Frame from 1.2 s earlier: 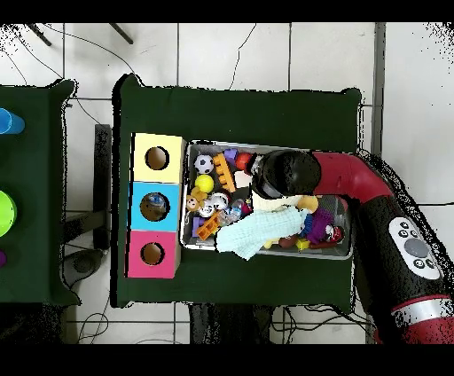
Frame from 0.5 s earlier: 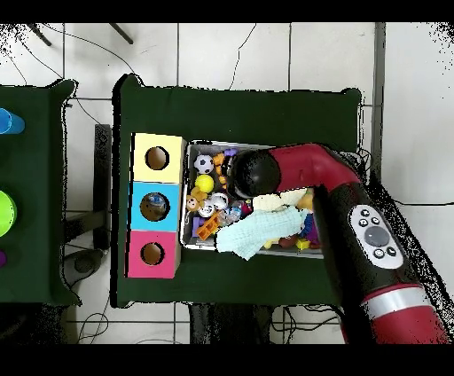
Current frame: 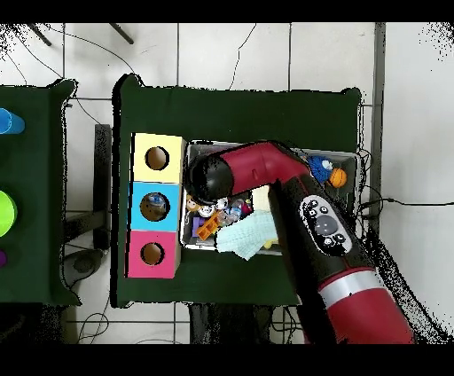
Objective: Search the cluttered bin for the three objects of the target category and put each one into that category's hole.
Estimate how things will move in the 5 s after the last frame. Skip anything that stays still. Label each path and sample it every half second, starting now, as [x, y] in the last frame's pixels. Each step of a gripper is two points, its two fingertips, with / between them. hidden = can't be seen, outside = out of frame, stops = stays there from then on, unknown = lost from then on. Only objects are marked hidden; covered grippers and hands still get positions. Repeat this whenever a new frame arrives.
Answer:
gripper: [202, 172]/[217, 173] [199, 179]/[214, 179] [222, 181]/[236, 182] [236, 191]/[251, 193] [234, 209]/[247, 211] [225, 214]/[238, 215] [226, 212]/[235, 213] [225, 210]/[232, 211] [223, 207]/[230, 210] [207, 200]/[216, 204] [163, 169]/[172, 173]

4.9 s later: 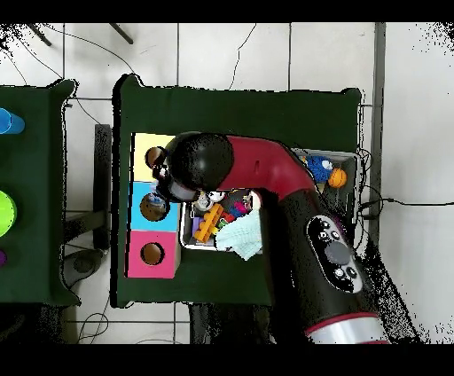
gripper: [172, 176]/[180, 179] [135, 161]/[144, 163] [123, 168]/[131, 171] [127, 187]/[135, 190] [138, 207]/[146, 211] [148, 214]/[156, 218] [148, 210]/[160, 216] [148, 208]/[161, 214] [149, 205]/[163, 212] [146, 210]/[163, 218] [170, 193]/[186, 201]

